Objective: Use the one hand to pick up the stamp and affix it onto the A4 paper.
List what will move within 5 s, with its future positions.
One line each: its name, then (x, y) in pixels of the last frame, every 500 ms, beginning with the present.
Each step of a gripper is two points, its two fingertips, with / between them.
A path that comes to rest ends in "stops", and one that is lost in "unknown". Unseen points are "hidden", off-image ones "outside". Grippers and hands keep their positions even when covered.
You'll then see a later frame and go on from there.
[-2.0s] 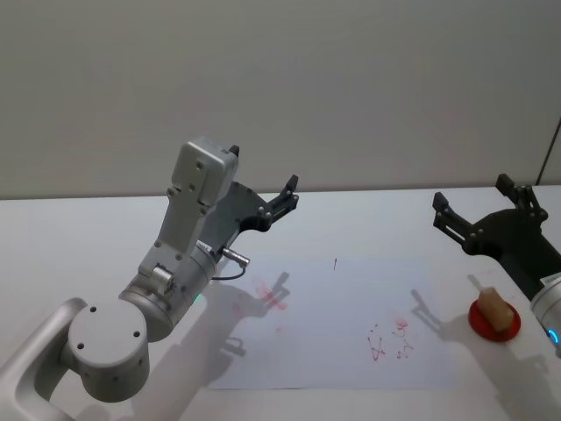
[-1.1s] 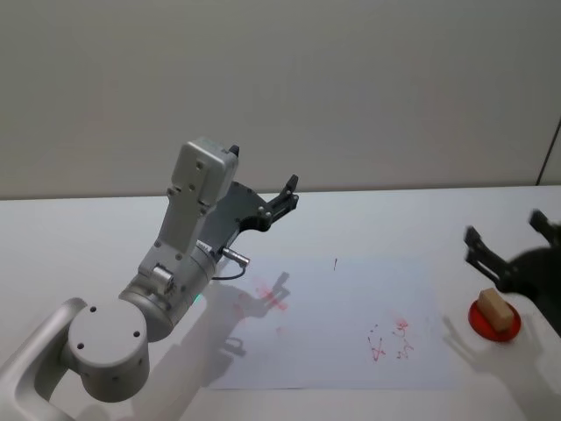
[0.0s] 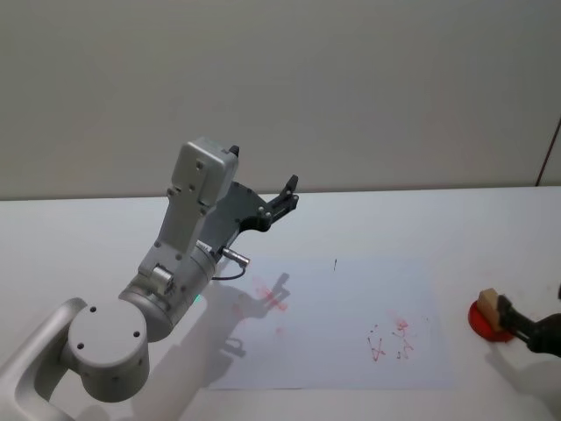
wooden block stamp: (495, 310) (492, 310) (489, 310) (486, 310) (483, 309) (475, 296) (458, 291) (436, 297) (414, 302) (403, 298) (399, 288)
round red ink pad: (494, 319) (492, 319) (490, 319) (487, 318) (486, 310) (471, 300) (462, 296) stops
robot's right gripper: (500, 305)/(559, 294) (467, 314)/(520, 299) (453, 320)/(502, 304) (459, 318)/(486, 309) (467, 316)/(479, 312) (463, 308)/(475, 303) (434, 270)/(445, 263) (401, 278)/(411, 271) (394, 310)/(402, 303) (392, 320)/(400, 312) (389, 328)/(397, 319)

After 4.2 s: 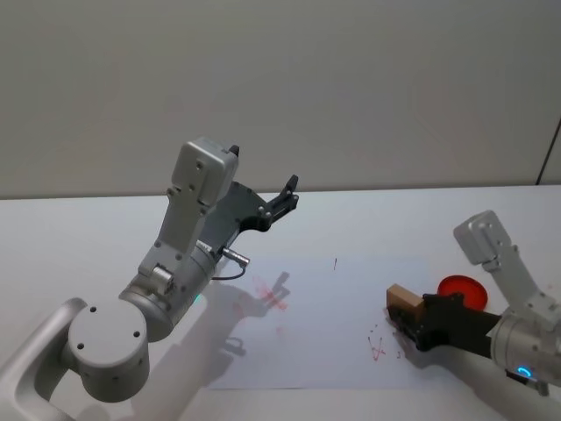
wooden block stamp: (405, 304) (401, 294) (397, 283) (394, 273) (427, 273) (461, 273) (486, 274) (478, 278) (469, 281) (468, 288) (469, 292)
robot's right gripper: (393, 314)/(402, 307) (390, 324)/(398, 316) (388, 325)/(396, 316) (383, 281)/(391, 272) (409, 229)/(419, 220) (453, 257)/(465, 250) (476, 285)/(487, 279) (467, 287)/(477, 281) (454, 288)/(464, 282) (444, 292)/(465, 280) (434, 299)/(473, 275)

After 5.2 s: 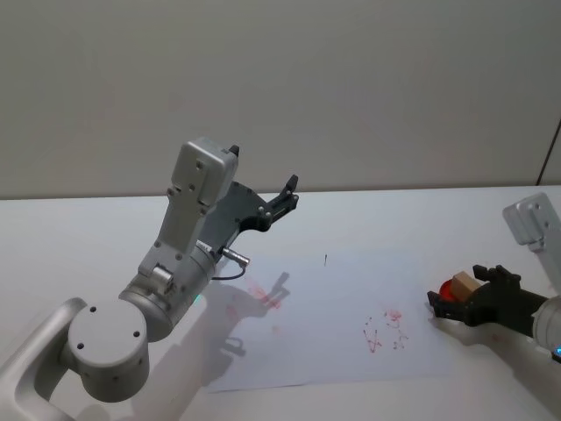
robot's right gripper: (432, 300)/(475, 274) (432, 300)/(474, 274) (432, 300)/(474, 274) (432, 300)/(474, 274) (432, 300)/(474, 274) (427, 284)/(472, 259) (425, 239)/(477, 216) (437, 202)/(496, 184) stops

